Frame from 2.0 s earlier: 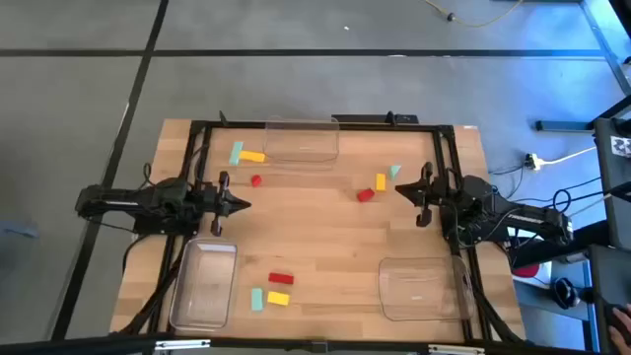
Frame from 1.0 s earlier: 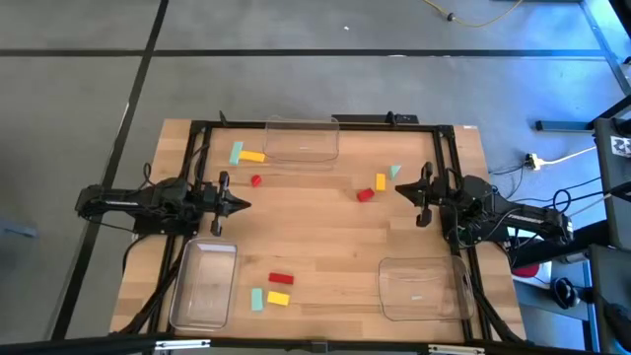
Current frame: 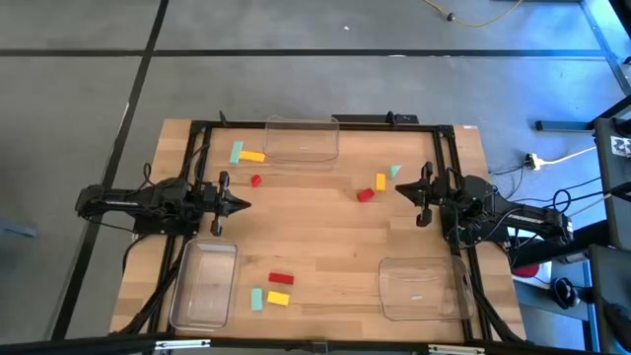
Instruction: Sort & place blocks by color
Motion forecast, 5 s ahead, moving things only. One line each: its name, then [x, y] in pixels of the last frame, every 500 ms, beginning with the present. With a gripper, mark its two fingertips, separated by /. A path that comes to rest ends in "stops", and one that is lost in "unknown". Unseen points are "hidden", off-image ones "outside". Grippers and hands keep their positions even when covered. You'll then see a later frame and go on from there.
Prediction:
robot's left gripper: [251, 206]/[251, 206] [251, 206]/[251, 206] [251, 206]/[251, 206] [251, 206]/[251, 206] [251, 206]/[251, 206] [251, 206]/[251, 206] [251, 206]/[251, 206] [250, 204]/[250, 204] [246, 179]/[246, 179] [245, 148]/[250, 156] [248, 165]/[256, 171]

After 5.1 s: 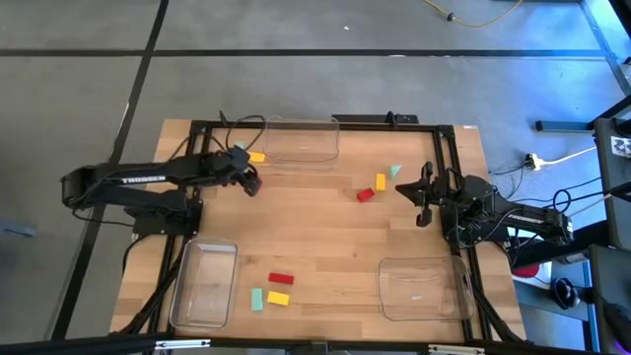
small red block: [256, 180] hidden hidden hidden hidden [263, 171] [264, 178] [264, 187] [264, 187] [266, 187] [272, 183]
robot's left gripper: [248, 168]/[256, 174] [250, 174]/[258, 179] [251, 176]/[260, 181] [252, 177]/[260, 182] [255, 178]/[259, 180] [262, 170]/[265, 173] [277, 180]/[278, 186] [269, 185]/[269, 190] [269, 186]/[269, 191] [269, 186]/[269, 191] [277, 181]/[278, 187]
robot's right gripper: [396, 189]/[396, 187] [396, 189]/[396, 187] [396, 189]/[396, 187] [396, 189]/[396, 187] [396, 189]/[396, 187] [396, 189]/[396, 187] [396, 189]/[396, 187] [396, 189]/[396, 187] [396, 189]/[396, 187] [407, 182]/[407, 181] [385, 180]/[385, 179]

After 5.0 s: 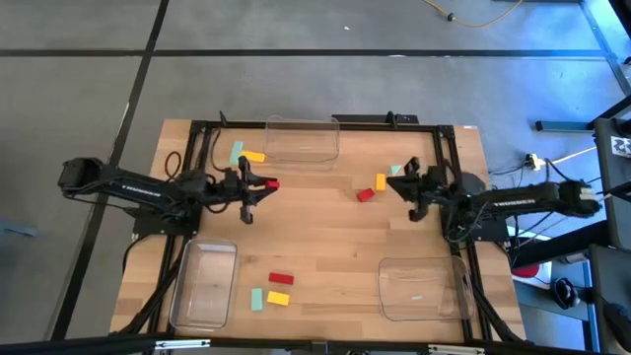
small red block: [272, 183] [280, 182] [283, 166] hidden hidden hidden hidden [279, 146] stops
robot's left gripper: [277, 181]/[278, 187] [286, 181]/[286, 186] [285, 174]/[287, 179] [286, 127]/[289, 130] [288, 132]/[292, 136] [289, 133]/[297, 142] [298, 169]/[302, 182] [288, 172]/[292, 185] stops
robot's right gripper: [385, 180]/[385, 179] [347, 184]/[347, 179] [347, 181]/[347, 177] [347, 180]/[348, 175] [348, 180]/[348, 175] [348, 180]/[348, 175] [348, 180]/[348, 175] [337, 180]/[339, 172] [367, 202]/[364, 182] [368, 203]/[361, 184] [364, 204]/[358, 189]

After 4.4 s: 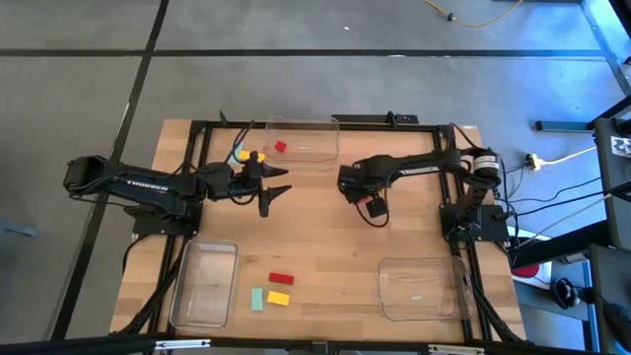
red wedge block: [366, 195] hidden hidden hidden hidden [349, 190] [338, 184] [327, 175] [318, 154] [315, 136] [310, 153]
robot's right gripper: [370, 202]/[363, 184] [364, 205]/[358, 189] [367, 205]/[362, 193] [366, 204]/[362, 194] [370, 197]/[370, 190] [333, 188]/[334, 179] [325, 185]/[326, 176] [325, 184]/[326, 176] [309, 143]/[314, 136] [312, 141]/[318, 135] [310, 146]/[322, 132]

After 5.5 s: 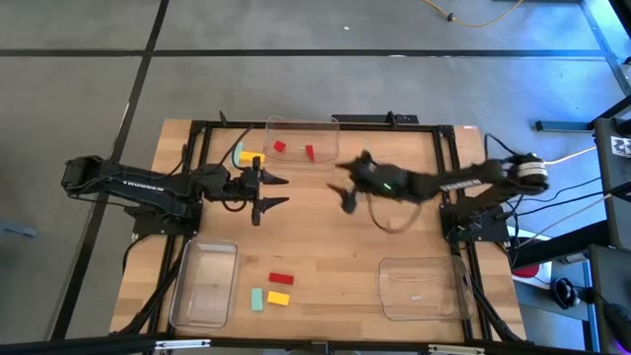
long red block: [281, 279] [281, 279] [281, 279] [281, 279] [281, 279] [281, 279] [281, 279] [283, 268] [291, 225] [297, 181] [295, 187]
robot's left gripper: [289, 183]/[289, 198] [289, 184]/[289, 200] [290, 193]/[289, 207] [287, 244]/[283, 259] [285, 266]/[280, 281] [281, 269]/[277, 283] [279, 269]/[275, 283] [278, 263]/[276, 272] [285, 218]/[285, 224] [296, 179]/[296, 186] [294, 187]/[294, 193]
robot's right gripper: [327, 185]/[335, 167] [344, 206]/[344, 182] stops

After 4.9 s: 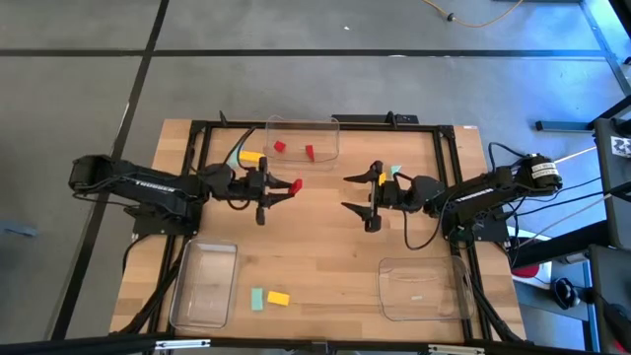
long red block: [295, 187] [295, 187] [303, 145] [300, 137] [299, 144] stops
robot's left gripper: [294, 187]/[294, 193] [294, 188]/[294, 194] [300, 149]/[302, 153] [292, 140]/[295, 144] [291, 140]/[297, 147] [294, 137]/[300, 146] [281, 184]/[280, 198] [275, 190]/[273, 204] stops
robot's right gripper: [341, 203]/[343, 179] [341, 203]/[343, 180] [341, 203]/[343, 179] [341, 203]/[343, 180] [341, 203]/[343, 180] [341, 203]/[343, 180] [341, 203]/[343, 180] [341, 203]/[343, 180] [350, 171]/[366, 160] [371, 178]/[389, 172] [370, 184]/[387, 178]

